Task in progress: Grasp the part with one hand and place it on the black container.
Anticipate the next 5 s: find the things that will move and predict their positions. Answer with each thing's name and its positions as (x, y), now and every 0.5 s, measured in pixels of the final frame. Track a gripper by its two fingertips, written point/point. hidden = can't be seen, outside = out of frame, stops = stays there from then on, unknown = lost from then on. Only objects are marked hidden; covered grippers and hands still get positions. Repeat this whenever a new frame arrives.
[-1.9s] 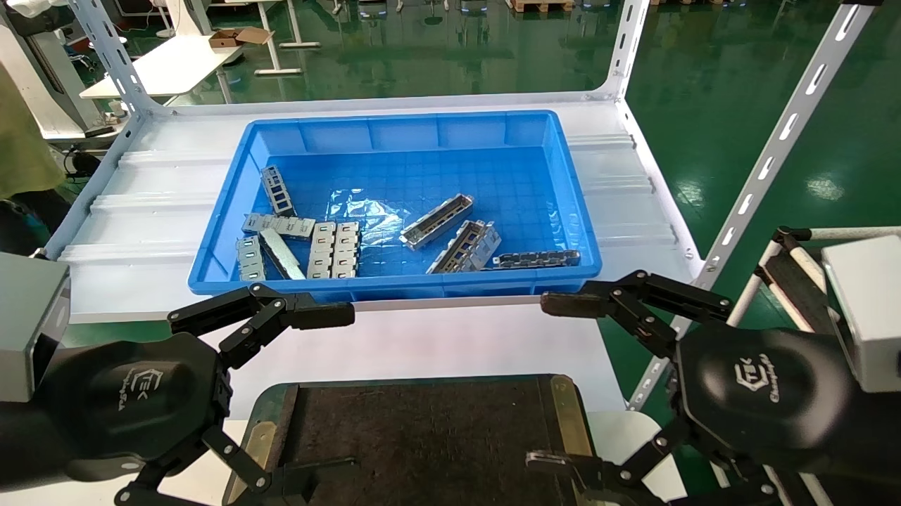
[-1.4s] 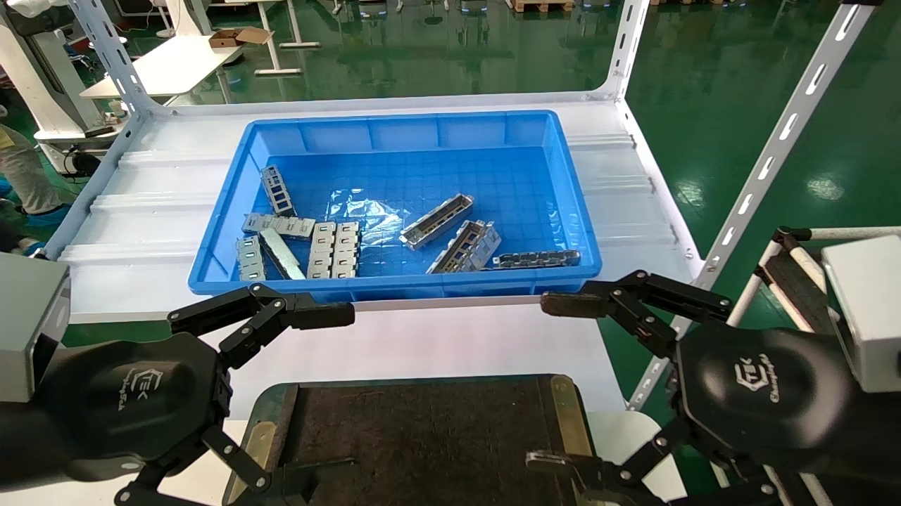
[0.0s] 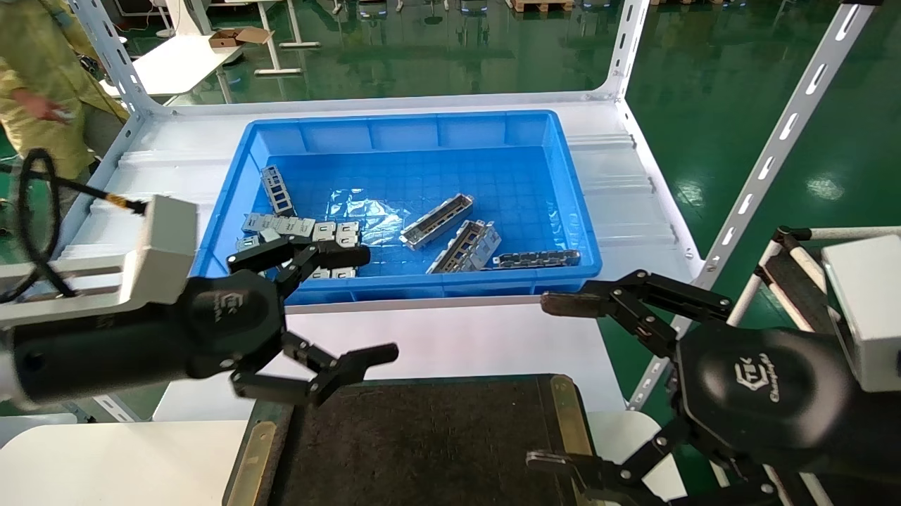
long metal part: (436, 221) (436, 221) (436, 221) (436, 221) (436, 221) (435, 220) (432, 217) (433, 210) (449, 186) (477, 204) (487, 291)
robot's left gripper: (382, 348)/(362, 268) (422, 267)/(395, 213) (435, 230)/(403, 189) (433, 231)/(399, 195) (431, 236)/(397, 202) (432, 239)/(400, 209) (427, 236)/(407, 218) (418, 220)/(408, 211) (433, 201)/(424, 192) (460, 223)/(452, 211) (457, 314)/(452, 298)
robot's right gripper: (541, 461)/(541, 301) (541, 461)/(541, 301) (541, 461)/(541, 301) (541, 461)/(541, 301) (541, 461)/(541, 301) (536, 453)/(536, 306) (520, 424)/(523, 324) (511, 388)/(512, 352) (510, 374)/(510, 365) stops

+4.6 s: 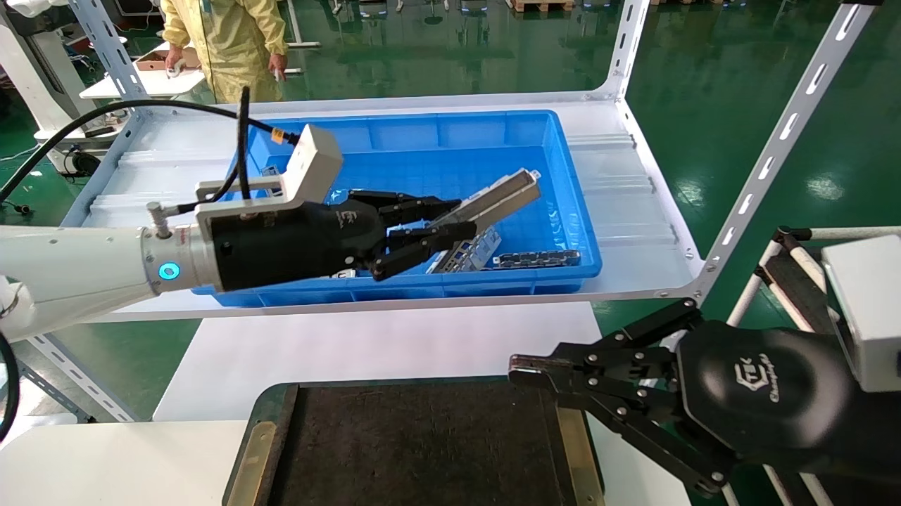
long metal part: (483, 209) (487, 331) (481, 455) (462, 461) (450, 441) (438, 420) (438, 423) (437, 425) stops
robot's left gripper: (460, 232)/(453, 219) (456, 347)/(452, 330) (455, 484)/(449, 467) (454, 485)/(445, 475) (449, 451)/(438, 448) (437, 438)/(426, 438) (437, 440)/(427, 441) (436, 445)/(425, 447) (446, 442)/(428, 445) (459, 433)/(426, 431) (463, 461)/(423, 435)
robot's right gripper: (510, 374)/(510, 366) (510, 374)/(510, 366) (510, 374)/(510, 366) (510, 374)/(510, 366) (510, 374)/(510, 366) (510, 374)/(510, 366) (510, 374)/(510, 366) (510, 376)/(510, 363) (512, 398)/(514, 344) (525, 436)/(528, 316) (538, 458)/(539, 303)

